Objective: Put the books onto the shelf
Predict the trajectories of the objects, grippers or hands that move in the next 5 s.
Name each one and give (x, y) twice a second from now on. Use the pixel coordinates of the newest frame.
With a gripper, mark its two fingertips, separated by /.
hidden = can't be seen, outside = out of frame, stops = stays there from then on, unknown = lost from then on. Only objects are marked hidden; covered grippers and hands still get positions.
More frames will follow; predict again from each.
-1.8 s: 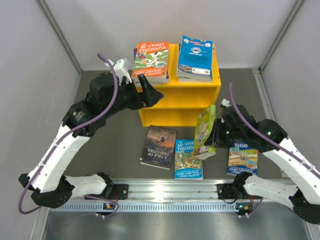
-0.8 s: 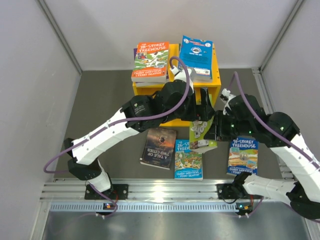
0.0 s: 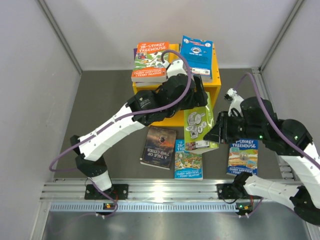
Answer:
green 65-Storey Treehouse book: (201, 124) (202, 124) (206, 127) (206, 133) (213, 151) (216, 155) (217, 155) (217, 155) (220, 155) stops
light blue 26-Storey Treehouse book: (189, 160) (189, 160) (189, 160) (189, 160) (188, 160) (188, 160) (188, 160) (187, 159) (187, 159) (189, 157) (185, 139)
dark blue Treehouse book: (243, 157) (243, 157) (243, 157) (243, 157) (244, 157) (247, 157) (247, 157) (248, 157) (250, 157) stops
robot's left gripper: (185, 99)/(205, 95) (195, 105)/(210, 103) (201, 107)/(214, 106) (202, 112)/(213, 111) (204, 133)/(204, 133) (185, 148)/(200, 152) (166, 161)/(180, 164) (168, 170)/(181, 170) (174, 173)/(187, 170) (172, 171)/(182, 168) (159, 144)/(171, 141)
robot's right gripper: (205, 137)/(208, 137) (203, 135)/(206, 135) (209, 134)/(212, 134) (209, 136)/(212, 136) (203, 115)/(216, 114) (205, 129)/(224, 134) (198, 152)/(209, 158) (193, 160)/(202, 165) (191, 168)/(200, 168) (193, 167)/(195, 167) (189, 144)/(192, 144)

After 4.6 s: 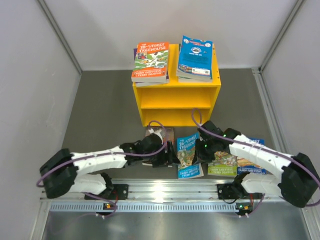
light blue 26-Storey Treehouse book: (190, 155) (183, 135) (176, 126) (176, 99) (176, 70) (158, 39) (155, 44) (153, 51) (149, 55) (149, 56) (156, 56)
robot's left gripper: (168, 165)/(180, 163) (158, 142)/(171, 139) (164, 137)/(168, 135) (165, 122)/(168, 122) (162, 90)/(166, 91) (146, 46)/(149, 45) (146, 52)/(148, 50) (142, 65)/(144, 62) (137, 67)/(146, 57) (137, 64)/(151, 56) (129, 64)/(147, 58)
robot's right gripper: (194, 164)/(196, 164) (187, 142)/(189, 142) (178, 137)/(180, 137) (174, 130)/(182, 134) (184, 139)/(190, 142) (185, 144)/(193, 146) (186, 143)/(195, 145) (186, 142)/(195, 144) stops

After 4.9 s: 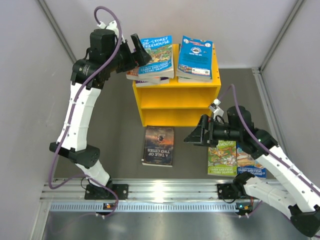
dark A Tale of Two Cities book: (158, 146) (158, 146) (158, 146) (158, 146) (158, 146) (158, 146) (159, 146) (159, 145) (160, 145) (162, 148) (165, 142)
robot's left gripper: (131, 64)/(149, 58) (122, 66)/(141, 60) (134, 63)/(141, 61) (134, 62)/(137, 61) (106, 54)/(121, 46) (109, 114)/(125, 105) (130, 151)/(143, 143) (148, 154)/(158, 147) (148, 150)/(149, 150) (149, 155)/(149, 154) (153, 145)/(154, 143)
robot's right gripper: (184, 140)/(194, 143) (184, 139)/(193, 143) (182, 132)/(192, 135) (181, 131)/(191, 132) (180, 129)/(190, 130) (177, 139)/(190, 143) (180, 150)/(192, 156) (167, 146)/(175, 154) (164, 149)/(174, 155) (172, 157)/(181, 164) (162, 143)/(168, 148)

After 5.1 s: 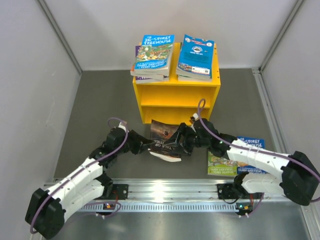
dark A Tale of Two Cities book: (166, 140) (166, 139) (169, 131) (170, 126) (174, 121) (179, 115) (187, 115) (193, 108) (192, 98) (191, 90) (193, 91)
robot's left gripper: (153, 143)/(154, 142) (154, 141)/(154, 139) (158, 134)/(159, 132) (158, 127)/(158, 126) (159, 126)/(160, 124) (166, 122)/(167, 120) (165, 125)/(172, 117) (161, 128)/(171, 117) (153, 128)/(164, 118) (143, 127)/(154, 117) (143, 128)/(153, 119)
robot's right gripper: (165, 143)/(172, 150) (181, 140)/(189, 149) (176, 140)/(180, 146) (179, 133)/(180, 135) (182, 130)/(184, 132) (193, 121)/(194, 123) (203, 116)/(204, 117) (208, 110)/(209, 112) (203, 107)/(204, 109) (201, 97)/(202, 99) (208, 101)/(212, 114)

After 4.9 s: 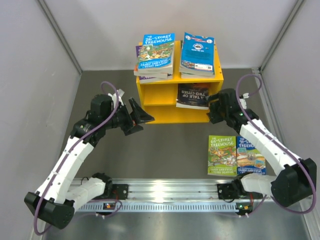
green 65-Storey Treehouse book: (222, 155) (222, 155) (222, 155) (222, 155) (222, 155) (222, 155) (219, 155) (200, 155) (189, 156) (183, 156) (179, 150)
robot's left gripper: (143, 128)/(153, 119) (142, 131)/(152, 121) (140, 131)/(150, 121) (137, 132)/(147, 122) (141, 130)/(152, 121) (164, 146)/(177, 141) (175, 149)/(188, 146) (175, 151)/(188, 149) (175, 164)/(188, 162) (171, 171)/(182, 168) (171, 152)/(174, 151)
robot's right gripper: (205, 99)/(209, 113) (212, 103)/(217, 116) (204, 115)/(204, 115) (208, 108)/(208, 108) (222, 107)/(226, 112) (225, 143)/(238, 154) (226, 148)/(238, 157) (201, 150)/(213, 156) (195, 153)/(201, 157) (189, 153)/(192, 156) (186, 151)/(188, 152)

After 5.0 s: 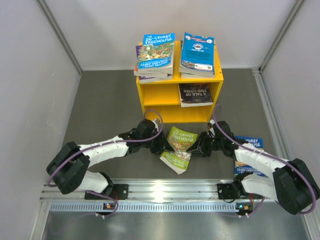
green 65-Storey Treehouse book: (179, 149) (176, 140) (170, 130) (168, 126) (172, 126) (185, 113) (185, 103) (184, 101) (184, 100) (183, 96) (185, 89)
light blue 26-Storey Treehouse book: (157, 53) (155, 52) (153, 48) stops
dark A Tale of Two Cities book: (195, 89) (193, 86) (190, 82) (183, 81) (180, 81) stops
yellow shelf: (179, 83) (178, 82) (176, 78) stops
orange 78-Storey Treehouse book: (153, 58) (152, 56) (150, 53) stops
purple book: (154, 62) (153, 61) (151, 57) stops
blue book with round logo: (198, 53) (196, 51) (193, 47) stops
dark green paperback: (197, 59) (196, 57) (193, 53) stops
robot's left gripper: (171, 152)/(174, 151) (168, 141)/(172, 140) (164, 135)/(167, 133) (159, 130)/(161, 128) (166, 131)/(167, 130) (176, 117)/(178, 116) (179, 108)/(181, 106) (178, 105)/(180, 103) (178, 104)/(179, 102) (177, 105)/(178, 102) (172, 107)/(178, 96)
robot's right gripper: (186, 151)/(188, 152) (183, 137)/(184, 138) (178, 128)/(179, 129) (172, 123)/(176, 126) (183, 124)/(191, 129) (197, 129)/(205, 134) (198, 130)/(206, 136) (190, 121)/(196, 130) (188, 113)/(190, 122) (189, 116)/(189, 117) (190, 105)/(191, 107)

